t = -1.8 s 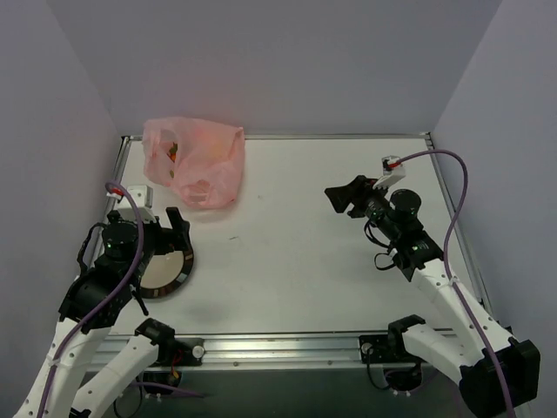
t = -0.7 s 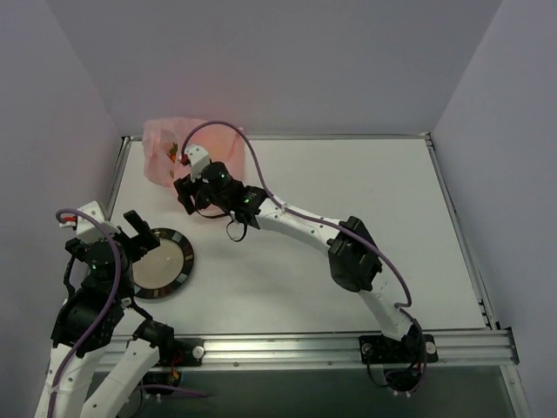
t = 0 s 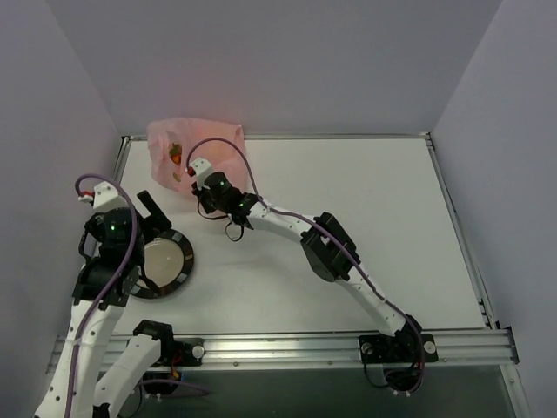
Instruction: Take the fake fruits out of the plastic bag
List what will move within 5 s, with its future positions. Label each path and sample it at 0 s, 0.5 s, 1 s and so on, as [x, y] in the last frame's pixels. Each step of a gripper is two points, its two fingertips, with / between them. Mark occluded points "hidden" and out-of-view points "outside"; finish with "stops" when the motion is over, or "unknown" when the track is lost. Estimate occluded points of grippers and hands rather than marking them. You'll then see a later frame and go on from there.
pink plastic bag: [197, 162] [188, 162] [191, 159] [193, 158] [195, 164] [197, 174] [201, 175] [215, 181] [219, 184] stops
pink fake peach: hidden hidden hidden [197, 152] hidden [205, 181] [207, 178] [213, 177] [214, 173] stops
red fake berries with green leaves: [176, 154] [176, 157] [176, 155] [177, 154] hidden [185, 182] [187, 178] [202, 178] stops
robot's left gripper: [131, 224]/[161, 208] [144, 197]/[171, 182] [145, 183]/[155, 178] [120, 115]/[120, 115] [120, 135]/[131, 129] [105, 195]/[134, 178] [125, 173]/[144, 164] [162, 181]/[162, 181] [159, 190]/[178, 176] [162, 188]/[164, 186] [193, 158]/[194, 158]
robot's right gripper: [196, 199]/[196, 199] [199, 180]/[199, 180] [208, 182]/[208, 182] [205, 152]/[205, 152] [201, 120]/[201, 120] [212, 142]/[212, 142] [229, 148]/[229, 148] [270, 184]/[270, 184] [270, 187]/[280, 186] [266, 166]/[289, 164] [247, 165]/[248, 165]

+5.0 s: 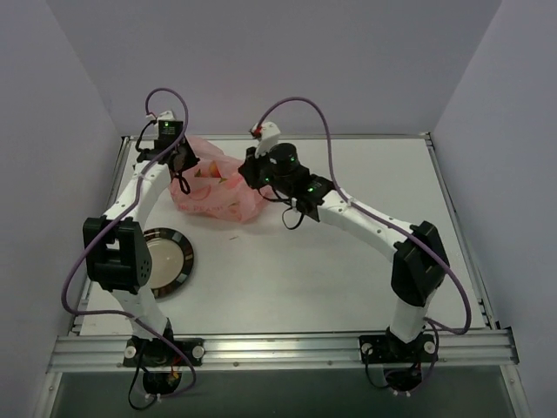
pink plastic bag: [219, 183] [220, 184] [222, 188] [223, 194] [223, 192] [225, 191] [230, 186] [235, 181] [237, 182] [233, 184] [232, 185]
yellow-orange fake mango: hidden hidden hidden [228, 198] hidden [231, 192] [234, 184] [240, 180] [235, 184] stops
pink fake peach: [213, 171] hidden hidden hidden hidden hidden [218, 167] [226, 167] [228, 168] hidden hidden
red fake berries with green leaves: [200, 174] [202, 177] [205, 181] [211, 183] [210, 182] hidden [213, 177] [219, 175] hidden hidden hidden
robot's left gripper: [194, 158]/[195, 157] [198, 157]/[199, 157] [197, 149]/[198, 148] [197, 162]/[202, 160] [186, 153]/[202, 145] [198, 184]/[205, 180] [201, 192]/[203, 191] [192, 192]/[192, 192] [216, 178]/[218, 177] [234, 176]/[242, 178] [232, 160]/[249, 168]
robot's right gripper: [240, 168]/[241, 168] [205, 175]/[218, 168] [229, 215]/[229, 215] [227, 228]/[235, 224] [219, 199]/[232, 194] [222, 185]/[239, 177] [245, 172]/[246, 172] [263, 161]/[263, 161] [261, 177]/[261, 177] [258, 176]/[258, 176] [256, 176]/[256, 176]

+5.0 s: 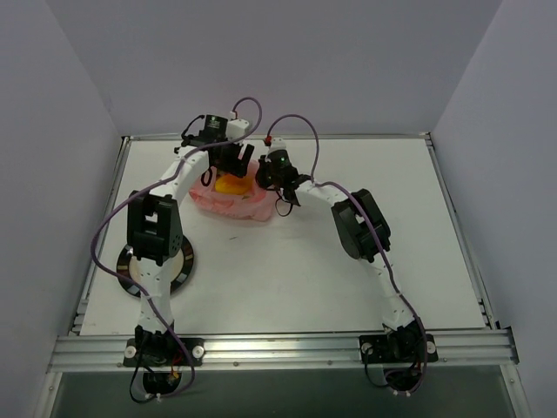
pink plastic bag: [232, 185] [232, 185] [233, 183] [232, 185] [220, 185] [216, 187] [218, 187] [224, 187] [226, 184] [226, 182] [226, 179]
yellow-orange fake mango: [233, 185] [232, 185] [232, 185] [222, 186] [173, 221] [163, 258] [162, 268] stops
robot's left gripper: [233, 162]/[249, 170] [230, 175]/[250, 185] [232, 180]/[248, 187] [228, 174]/[241, 180] [171, 187]/[189, 182] [147, 260]/[161, 246] [147, 245]/[161, 231] [216, 179]/[220, 177] [224, 166]/[240, 164] [220, 151]/[245, 151] [230, 155]/[246, 155]
robot's right gripper: [256, 176]/[256, 176] [257, 178]/[257, 178] [256, 178]/[256, 178] [256, 176]/[256, 176] [249, 182]/[249, 182] [243, 183]/[243, 183] [244, 184]/[244, 184] [249, 178]/[249, 178] [254, 164]/[254, 164] [248, 164]/[248, 164] [248, 171]/[248, 171]

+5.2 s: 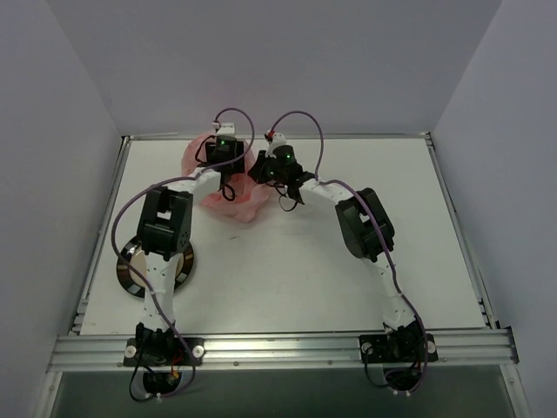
pink plastic bag: [225, 179] [223, 194] [223, 209] [223, 215] [223, 213] [224, 212] [224, 212] [218, 209] [212, 207] [215, 210] [220, 208]
pink fake peach: hidden hidden hidden hidden hidden hidden hidden hidden [191, 200] [201, 191] [229, 170]
robot's left gripper: [224, 161]/[240, 160] [217, 174]/[234, 170] [216, 201]/[233, 197] [212, 215]/[237, 208] [228, 217]/[248, 215] [226, 200]/[250, 197] [223, 206]/[247, 203] [223, 206]/[244, 204] [189, 202]/[211, 196] [189, 217]/[207, 209] [233, 149]/[248, 144]
robot's right gripper: [248, 173]/[248, 173] [250, 180]/[250, 180] [245, 192]/[245, 192] [251, 195]/[251, 195] [253, 192]/[253, 192] [253, 192]/[253, 192] [253, 192]/[253, 192] [253, 192]/[253, 192] [249, 189]/[249, 189] [251, 189]/[251, 189] [257, 169]/[257, 169]

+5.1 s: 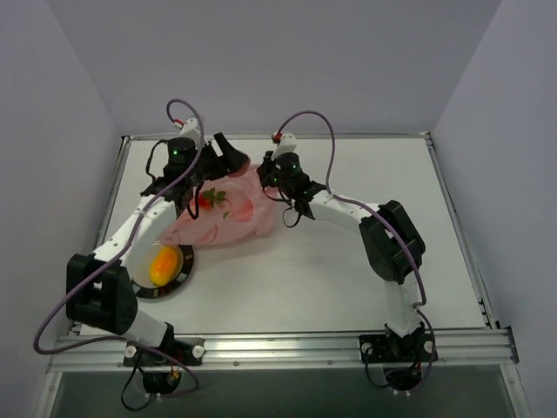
pink plastic bag: [221, 207] [227, 202] [225, 201] [224, 202] [227, 206] [228, 216] [226, 214] [222, 210] [221, 206] [219, 203] [217, 203]
pink fake peach: [237, 165] [132, 197] hidden [151, 249] hidden [144, 252] [144, 253] hidden [144, 253] hidden [144, 253]
red fake berries with green leaves: [211, 199] [221, 194] [223, 192] [223, 193] [226, 197] [234, 206] [230, 201] [228, 196] hidden [225, 190] [224, 187]
robot's left gripper: [229, 161]/[245, 157] [127, 211]/[144, 195] [135, 249]/[151, 226] [144, 231]/[149, 224] [211, 217]/[211, 217] [224, 233]/[224, 233] [226, 215]/[228, 214] [227, 207]/[232, 205] [223, 192]/[239, 187] [224, 183]/[225, 183] [225, 181]/[225, 181]
robot's right gripper: [258, 169]/[258, 169] [269, 164]/[269, 164] [269, 170]/[269, 170] [269, 171]/[269, 171] [274, 186]/[274, 186] [281, 206]/[281, 206] [281, 194]/[281, 194] [271, 187]/[271, 187] [267, 191]/[267, 191] stops

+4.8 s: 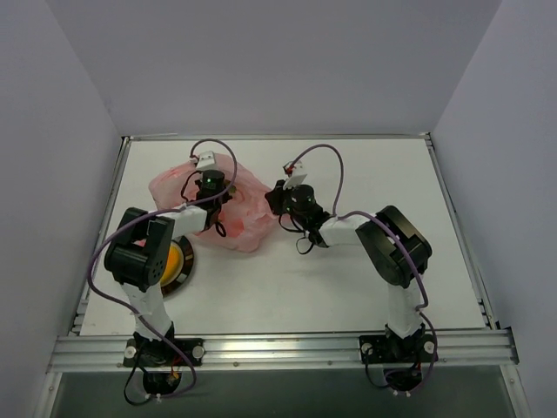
pink plastic bag: [217, 203] [218, 202] [224, 193] [220, 193] [217, 199] [219, 199] [221, 198] [220, 197] [220, 197] [213, 188] [185, 166]
red fake berries with green leaves: [224, 188] [224, 186] [232, 180] [229, 180] [224, 182] [218, 182] [166, 221] [155, 247] [166, 248] [171, 248] [171, 250]
robot's left gripper: [224, 186]/[224, 186] [226, 181]/[228, 181] [225, 172]/[241, 166] [231, 170]/[232, 170] [229, 185]/[229, 185] [221, 188]/[221, 188] [175, 232]/[175, 232] [174, 240]/[174, 240] [159, 248]/[180, 232] [158, 213]/[184, 198] [144, 217]/[176, 208]
robot's right gripper: [266, 194]/[266, 194] [267, 194]/[267, 194] [262, 197]/[262, 197] [260, 199]/[260, 199] [263, 199]/[263, 199] [266, 200]/[266, 200] [270, 195]/[270, 195] [269, 194]/[269, 194] [269, 195]/[269, 195] [259, 171]/[259, 171] [223, 144]/[230, 145]

